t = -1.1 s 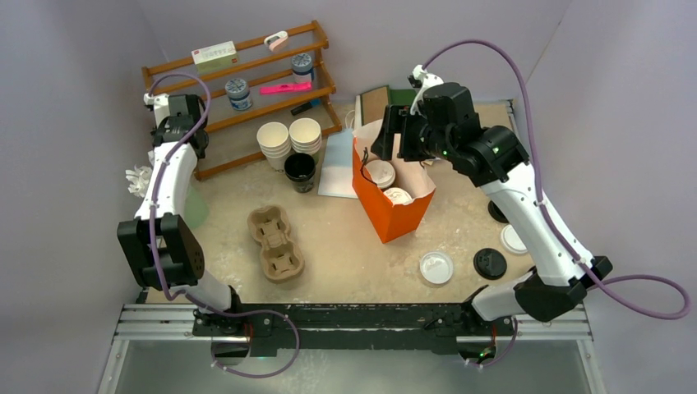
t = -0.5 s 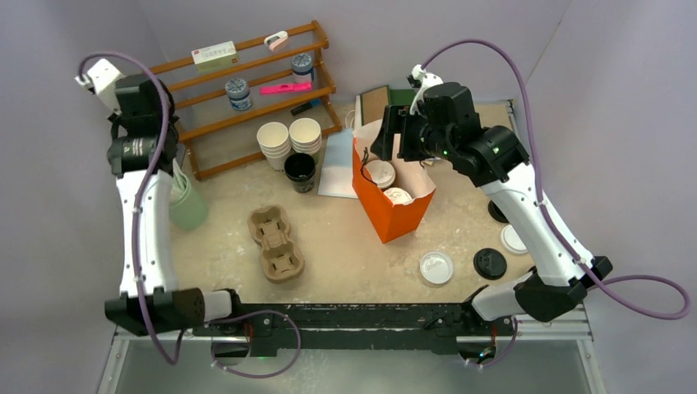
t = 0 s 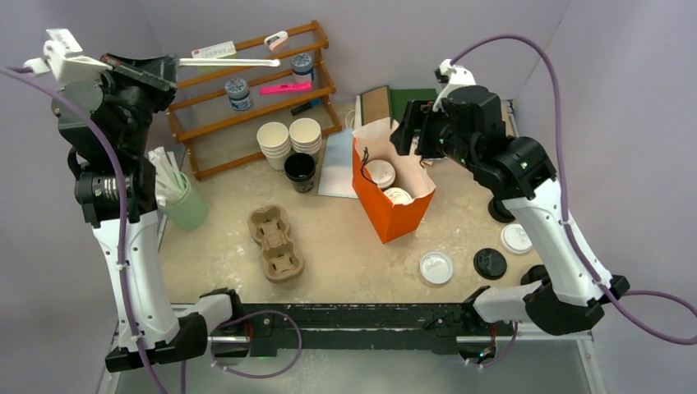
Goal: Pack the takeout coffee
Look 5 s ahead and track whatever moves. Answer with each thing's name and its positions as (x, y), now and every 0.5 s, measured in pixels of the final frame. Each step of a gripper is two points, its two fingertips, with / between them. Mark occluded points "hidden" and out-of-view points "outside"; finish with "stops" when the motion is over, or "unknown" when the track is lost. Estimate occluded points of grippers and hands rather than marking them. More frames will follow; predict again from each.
white wrapped straw: (207, 62) (355, 110) (383, 141) (401, 169) (413, 176) stops
white wrapped straw: (170, 171) hidden (167, 171) (167, 171) (167, 171) hidden hidden hidden hidden (193, 148) (279, 67)
left gripper: (181, 64)/(181, 60) (316, 88)/(319, 84) (354, 109)/(360, 104) (369, 124)/(382, 116) (278, 108)/(288, 99) (217, 135)/(232, 131) (176, 156)/(193, 153) (174, 156)/(191, 153) (173, 154)/(186, 152) (182, 129)/(187, 127) (255, 47)/(259, 42)
right gripper: (396, 149)/(424, 156) (441, 147)/(461, 156) (437, 150)/(458, 159) (438, 151)/(459, 160) (433, 150)/(453, 157) (425, 147)/(446, 154) (418, 150)/(439, 155) (416, 151)/(438, 156) (415, 151)/(437, 155) (417, 149)/(438, 154) (441, 146)/(462, 153)

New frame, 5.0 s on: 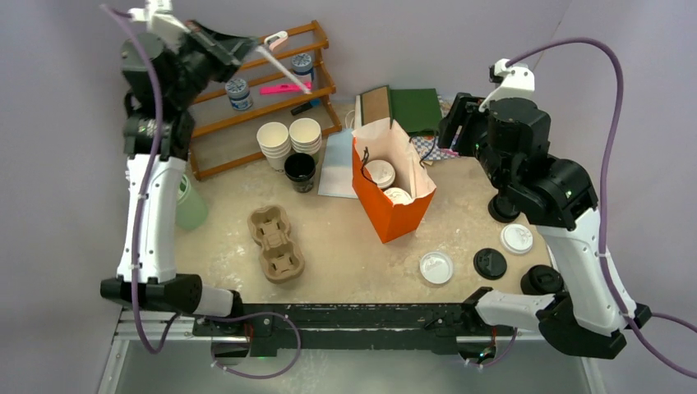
white wrapped straw: (280, 66) (383, 104) (392, 139) (397, 178) (383, 176) (374, 174) stops
left gripper: (256, 47)/(259, 41) (359, 75)/(362, 69) (378, 106)/(382, 102) (382, 136)/(403, 128) (326, 144)/(331, 118) (281, 160)/(277, 124) (259, 182)/(256, 154) (200, 173)/(253, 167) (205, 187)/(257, 182) (216, 182)/(266, 183) (223, 179)/(271, 183)
right gripper: (441, 146)/(462, 153) (443, 148)/(463, 155) (445, 152)/(464, 159) (433, 158)/(457, 166) (431, 170)/(456, 178) (437, 178)/(460, 187) (445, 207)/(466, 217) (445, 191)/(467, 201) (433, 207)/(454, 213) (435, 205)/(456, 211) (439, 202)/(458, 209)

